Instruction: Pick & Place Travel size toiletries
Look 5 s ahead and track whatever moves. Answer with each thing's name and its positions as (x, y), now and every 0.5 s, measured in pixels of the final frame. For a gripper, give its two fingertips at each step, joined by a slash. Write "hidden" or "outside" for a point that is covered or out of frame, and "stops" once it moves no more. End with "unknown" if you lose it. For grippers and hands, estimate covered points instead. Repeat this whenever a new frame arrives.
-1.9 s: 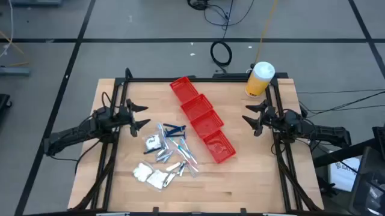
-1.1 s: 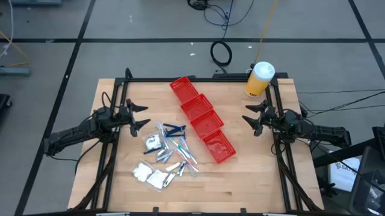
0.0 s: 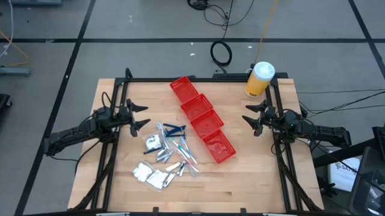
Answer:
robot's left gripper: (149, 108)/(151, 120) (149, 108)/(151, 120) (149, 108)/(151, 120) (149, 108)/(151, 120) (149, 108)/(151, 120) (149, 108)/(151, 120) (149, 108)/(151, 120) (149, 108)/(151, 120) (149, 108)/(151, 119) (149, 109)/(151, 117) (151, 118)/(154, 126)

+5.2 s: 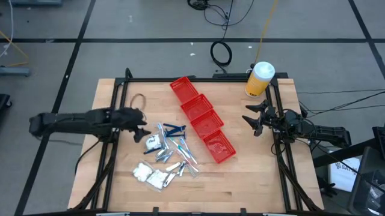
small bag of cotton balls: (153, 142) (153, 142) (157, 140) (161, 138) (165, 136) (172, 123) (176, 112) (179, 107) (178, 95) (182, 88) (186, 87)
robot's left gripper: (148, 125)/(152, 134) (144, 137)/(149, 146) (146, 139)/(148, 144) (148, 141)/(148, 142) (161, 136)/(161, 136) (170, 117)/(170, 117) (174, 110)/(174, 110) (176, 105)/(176, 105) (175, 95)/(175, 95) (183, 86)/(183, 86) (181, 87)/(182, 87)
robot's right gripper: (242, 117)/(245, 108) (242, 117)/(245, 108) (242, 117)/(245, 108) (242, 117)/(245, 108) (242, 117)/(245, 108) (242, 117)/(245, 108) (245, 114)/(247, 105) (248, 111)/(250, 103) (246, 108)/(249, 101) stops

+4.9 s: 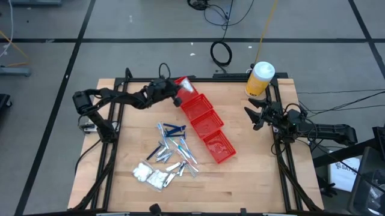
bag of cotton balls: (143, 172) (143, 172) (143, 172) (143, 172) (143, 172) (143, 172) (144, 173) (143, 174) (140, 170) (151, 159) (167, 128)
robot's left gripper: (182, 86)/(182, 86) (180, 88)/(181, 89) (175, 83)/(180, 89) (166, 103)/(170, 112) (146, 145)/(150, 152) (134, 162)/(142, 166) (136, 165)/(144, 168) (138, 168)/(140, 169) (140, 166)/(140, 166) (150, 154)/(150, 154) (172, 126)/(172, 126)

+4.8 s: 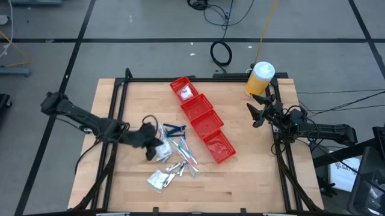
bag of cotton balls: (163, 149) (173, 98) (178, 77) (180, 81) (183, 86) (184, 89) stops
robot's left gripper: (165, 142)/(165, 142) (173, 93)/(173, 93) (176, 75)/(176, 75) (182, 84)/(182, 84) (182, 86)/(183, 87) (179, 80)/(184, 85) (183, 86)/(186, 90) (183, 89)/(183, 89) (182, 90)/(182, 90) (182, 82)/(182, 83) (178, 99)/(178, 100)

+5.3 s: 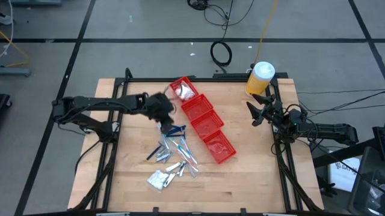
bag of cotton balls: (158, 179) (158, 179) (158, 179) (158, 180) (158, 180) (161, 167) (167, 134) (173, 100) (178, 82) (183, 85) (184, 86)
robot's left gripper: (174, 123)/(174, 123) (155, 164)/(155, 165) (156, 171)/(157, 175) (157, 173)/(157, 182) (154, 178)/(154, 184) (156, 179)/(156, 179) (167, 161)/(167, 161) (177, 110)/(177, 110) (180, 82)/(180, 83) (182, 88)/(183, 88) (180, 89)/(183, 91)

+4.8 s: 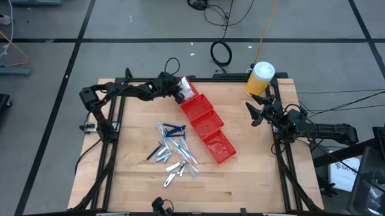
robot's left gripper: (182, 89)/(182, 89) (178, 82)/(183, 87) (184, 80)/(189, 85) (184, 87)/(187, 89) (185, 78)/(188, 81) (168, 108)/(170, 111) (151, 147)/(154, 151) (149, 153)/(151, 158) (148, 154)/(150, 158) (142, 154)/(142, 155) (161, 126)/(161, 127)

